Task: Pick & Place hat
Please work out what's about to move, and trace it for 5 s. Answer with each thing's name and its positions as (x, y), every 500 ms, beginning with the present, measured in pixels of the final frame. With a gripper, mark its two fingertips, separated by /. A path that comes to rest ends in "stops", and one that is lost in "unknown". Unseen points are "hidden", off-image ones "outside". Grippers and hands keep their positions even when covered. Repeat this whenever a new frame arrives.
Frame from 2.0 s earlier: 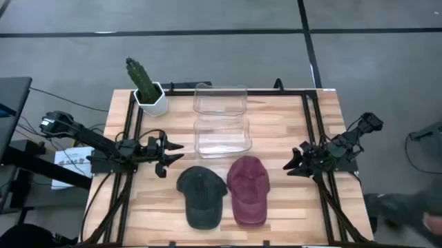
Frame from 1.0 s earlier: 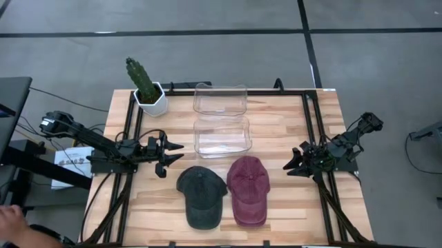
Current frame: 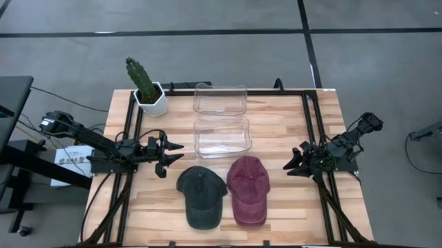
robot's left gripper: (184, 148)/(184, 155) (184, 148)/(184, 155) (184, 148)/(184, 155) (184, 148)/(184, 155) (181, 144)/(181, 151) (191, 151)/(191, 158) (214, 172)/(213, 180) (202, 168)/(202, 176) (199, 174)/(200, 181) (198, 179)/(199, 186) (200, 167)/(200, 175)
robot's right gripper: (287, 174)/(283, 169) (287, 174)/(283, 169) (287, 174)/(283, 169) (287, 174)/(283, 169) (287, 175)/(283, 169) (289, 167)/(285, 159) (283, 163)/(280, 154) (280, 166)/(278, 157) (278, 160)/(277, 152) (278, 163)/(276, 155) (277, 164)/(275, 156)

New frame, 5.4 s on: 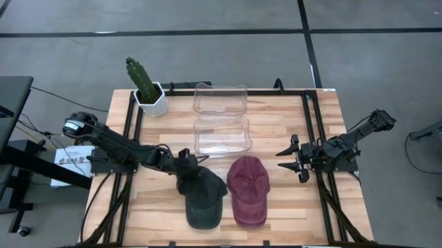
dark grey baseball cap: (202, 196) (202, 196) (202, 196) (202, 196) (204, 195) (205, 193) (207, 191) (209, 184) (211, 176) (212, 172) (212, 168)
robot's left gripper: (198, 171)/(199, 178) (199, 174)/(199, 177) (199, 170)/(199, 173) (200, 173)/(200, 181) (200, 178)/(200, 178) (204, 178)/(204, 179) (199, 181)/(199, 182) (196, 179)/(196, 180) (197, 173)/(197, 174) (200, 162)/(199, 163) (200, 161)/(200, 162)

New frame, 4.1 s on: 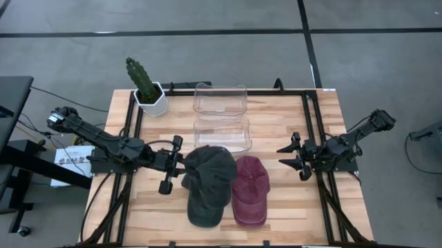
dark grey baseball cap: (211, 175) (212, 171) (213, 168) stops
robot's left gripper: (198, 169)/(198, 171) (200, 161)/(200, 162) (200, 161)/(200, 162) (203, 163)/(202, 164) (206, 165)/(206, 166) (206, 165)/(206, 166) (206, 165)/(206, 167) (206, 165)/(206, 166) (206, 164)/(206, 166) (206, 164)/(206, 166) (204, 175)/(201, 182)
robot's right gripper: (278, 160)/(277, 152) (279, 159)/(276, 151) (269, 165)/(267, 156) (252, 171)/(250, 161) (237, 178)/(234, 169) (233, 186)/(229, 177) (242, 188)/(237, 179) (236, 188)/(232, 180) (232, 185)/(229, 178) (231, 182)/(230, 182) (231, 183)/(231, 183)

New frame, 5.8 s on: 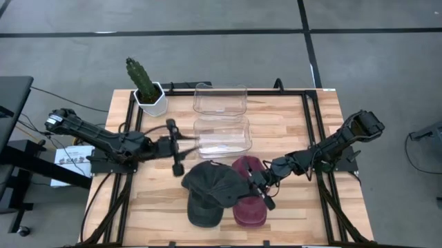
dark grey baseball cap: (218, 183) (217, 181) (215, 177) (214, 177) (212, 177) (212, 170) (217, 149) (222, 133) (222, 136) (221, 135) (216, 127)
robot's left gripper: (201, 139)/(202, 146) (209, 123)/(211, 129) (218, 143)/(220, 149) (215, 158)/(217, 165) (220, 142)/(222, 148) (205, 123)/(209, 129) (200, 124)/(204, 129) (197, 125)/(201, 131) (198, 133)/(200, 138) (200, 135)/(201, 139) (185, 118)/(189, 122)
robot's right gripper: (237, 197)/(237, 197) (236, 194)/(236, 194) (232, 184)/(232, 184) (231, 183)/(231, 183) (231, 183)/(231, 183) (232, 182)/(232, 182) (238, 157)/(238, 157) (242, 146)/(242, 146) (242, 151)/(242, 150) (241, 149)/(241, 149) (233, 143)/(233, 143)

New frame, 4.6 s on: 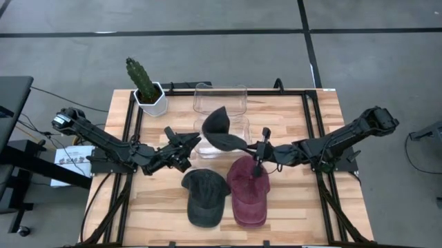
dark grey baseball cap: (222, 132) (215, 125) (198, 130) (197, 131) stops
robot's left gripper: (200, 135)/(201, 139) (179, 114)/(183, 119) (173, 113)/(177, 118) (175, 115)/(180, 120) (175, 115)/(180, 120) (175, 115)/(180, 120) (175, 115)/(179, 120) (181, 145)/(184, 151) (198, 194)/(199, 200) (204, 217)/(203, 223) (198, 233)/(196, 239)
robot's right gripper: (240, 147)/(240, 147) (231, 142)/(231, 141) (216, 146)/(216, 146) (213, 147)/(213, 146) (214, 149)/(214, 147) (213, 151)/(214, 146) (219, 154)/(222, 144) (237, 163)/(241, 152) (248, 180)/(251, 168) (250, 186)/(253, 174) (249, 184)/(252, 173)

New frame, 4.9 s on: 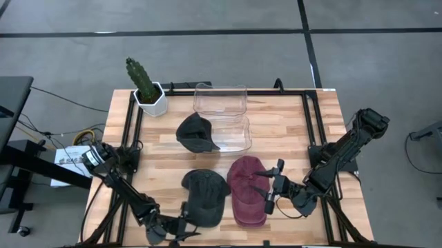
robot's left gripper: (201, 229)/(199, 235) (189, 241)/(188, 246) (193, 237)/(192, 241) (198, 216)/(198, 221) (199, 198)/(199, 202) (192, 194)/(193, 197) (184, 184)/(185, 186) (182, 182)/(183, 184) (185, 178)/(187, 184) (187, 174)/(189, 181) (190, 184)/(190, 185)

